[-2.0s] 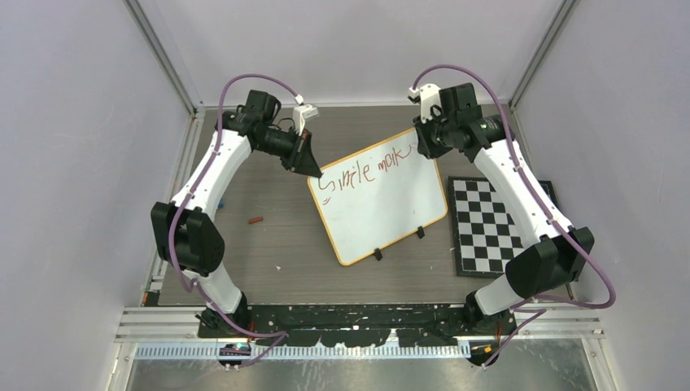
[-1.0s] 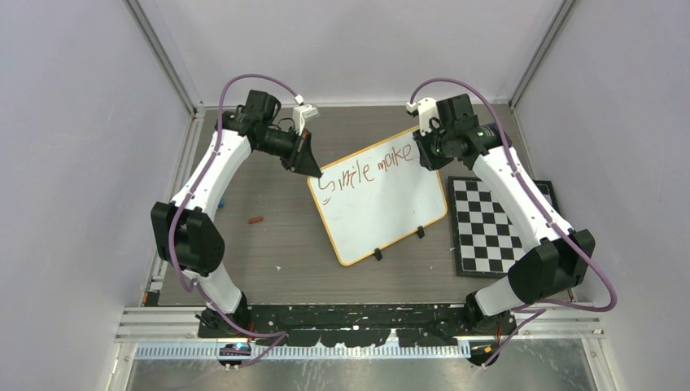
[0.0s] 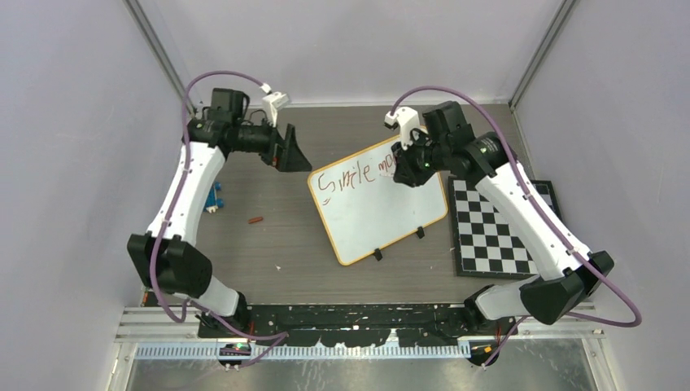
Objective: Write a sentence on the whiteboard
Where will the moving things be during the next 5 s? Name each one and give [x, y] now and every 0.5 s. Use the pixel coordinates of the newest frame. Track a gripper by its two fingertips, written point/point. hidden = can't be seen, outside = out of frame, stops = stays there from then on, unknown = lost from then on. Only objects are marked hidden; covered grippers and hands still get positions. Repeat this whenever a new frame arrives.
white marker pen: [397, 176] [376, 202] [360, 218] hidden hidden hidden [357, 216] [359, 218] hidden hidden hidden
robot's left gripper: [297, 157]/[312, 167] [289, 181]/[305, 185] [309, 185]/[319, 188] [314, 186]/[317, 186] stops
robot's right gripper: [396, 179]/[398, 177] [376, 211]/[378, 208] [359, 220]/[360, 217] [357, 222]/[359, 219] [357, 221]/[359, 218] [361, 218]/[362, 215] [361, 219]/[363, 216] [366, 232]/[367, 229] [358, 215]/[359, 211] [358, 213]/[359, 210] [363, 210]/[365, 207]

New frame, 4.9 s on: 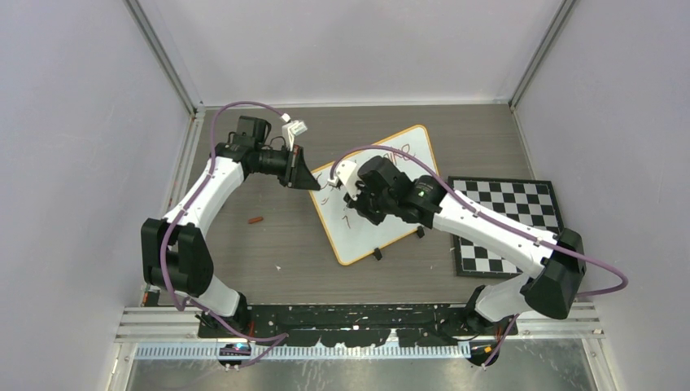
robot's right gripper: [361, 212]/[363, 209] [364, 210]/[366, 207] [370, 228]/[372, 225] [366, 217]/[368, 214] [363, 220]/[365, 217] [368, 218]/[370, 215] [378, 210]/[380, 208] [384, 214]/[387, 212] [383, 213]/[385, 210] [381, 220]/[383, 217] [387, 219]/[389, 216]

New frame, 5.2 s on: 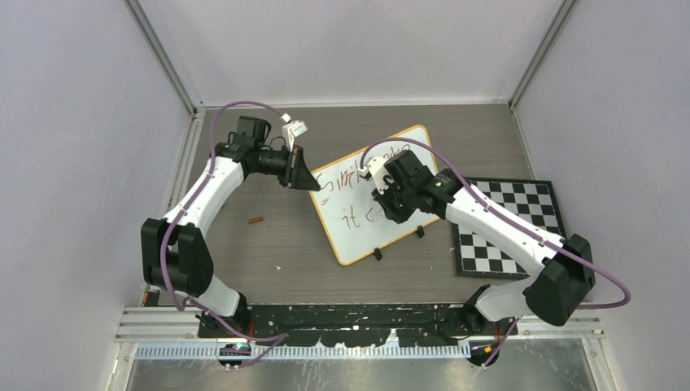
robot's right gripper: [389, 215]/[391, 213] [387, 214]/[389, 211] [389, 217]/[391, 214] [392, 213]/[394, 210] [389, 213]/[391, 211] [387, 213]/[389, 211] [391, 209]/[393, 207] [396, 207]/[399, 205] [396, 211]/[399, 209] [400, 203]/[403, 201] [401, 208]/[403, 206]

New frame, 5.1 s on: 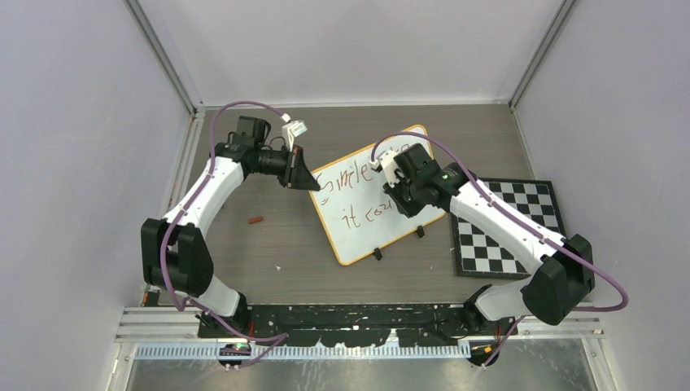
robot's right gripper: [402, 210]/[404, 207] [403, 208]/[405, 205] [403, 202]/[405, 199] [405, 208]/[407, 206] [406, 200]/[408, 198] [409, 204]/[412, 202] [409, 198]/[412, 196] [411, 189]/[414, 187] [415, 203]/[418, 201] [416, 192]/[418, 190] [409, 195]/[412, 193]

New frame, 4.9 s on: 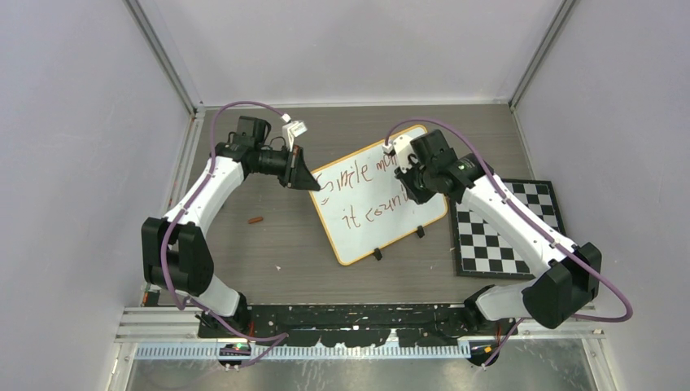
white marker pen: hidden hidden hidden hidden hidden hidden [412, 191] [413, 191] [413, 191] [411, 185] [401, 179]
red marker cap: [256, 220] [256, 220] [256, 220] [256, 220] [256, 220] [256, 220] [256, 220] [256, 220] hidden [260, 217] [277, 184]
robot's left gripper: [318, 186]/[319, 187] [318, 186]/[319, 187] [319, 186]/[319, 187] [319, 186]/[319, 187] [319, 186]/[319, 187] [308, 177]/[319, 183] [236, 167]/[254, 176] [237, 210]/[248, 223] [249, 216]/[254, 229] [255, 222]/[256, 224] [257, 194]/[258, 195]
robot's right gripper: [410, 196]/[413, 193] [415, 192]/[418, 190] [417, 194]/[420, 191] [422, 203]/[424, 201] [423, 201]/[425, 199] [412, 191]/[414, 189] [410, 194]/[412, 192] [410, 194]/[413, 192] [412, 193]/[414, 191] [412, 187]/[414, 185] [405, 165]/[408, 163]

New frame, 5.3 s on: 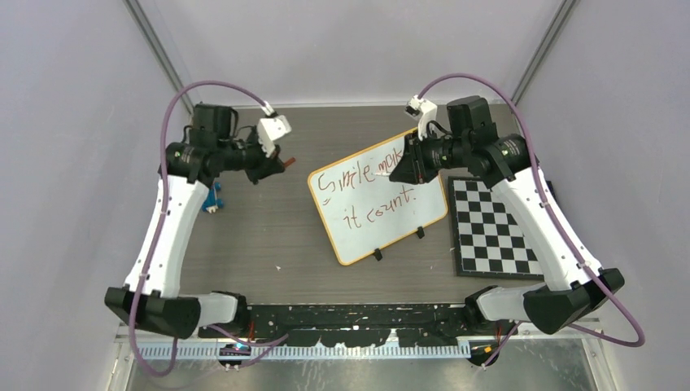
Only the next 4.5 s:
white marker pen: [395, 175] [380, 189] [369, 196] [366, 198] [367, 198] [367, 200] [368, 203] [371, 206] [372, 205] [373, 194]
red marker cap: [288, 163] [316, 184] [330, 197] [336, 202] [337, 203] [340, 205] [344, 207] [349, 209] [351, 209] [354, 197]
robot's left gripper: [283, 166]/[283, 167] [324, 201]/[324, 202] [327, 202]/[328, 203] [331, 204]/[331, 205] [331, 204]/[331, 206] [332, 204]/[332, 206] [342, 205]/[342, 207] [345, 211]/[345, 212] [347, 214]/[347, 216] [330, 192]/[333, 218]
robot's right gripper: [391, 177]/[394, 176] [379, 190]/[381, 189] [369, 199]/[370, 198] [369, 200]/[370, 199] [369, 200]/[370, 199] [368, 201]/[369, 200] [366, 205]/[367, 204] [366, 209]/[367, 208] [368, 212]/[369, 211] [369, 196]/[370, 195]

